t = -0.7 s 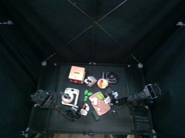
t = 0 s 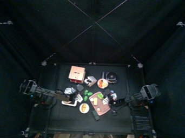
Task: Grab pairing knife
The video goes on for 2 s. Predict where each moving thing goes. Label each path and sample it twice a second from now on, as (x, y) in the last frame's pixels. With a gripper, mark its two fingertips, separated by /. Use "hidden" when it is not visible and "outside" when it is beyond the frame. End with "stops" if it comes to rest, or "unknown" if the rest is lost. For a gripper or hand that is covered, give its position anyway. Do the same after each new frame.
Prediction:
left gripper: (81, 101)/(77, 95) (80, 87)/(77, 81) (82, 92)/(79, 84) (83, 95)/(80, 87) (85, 93)/(81, 86)
right gripper: (103, 103)/(110, 99) (103, 99)/(109, 94) (103, 94)/(110, 90) stops

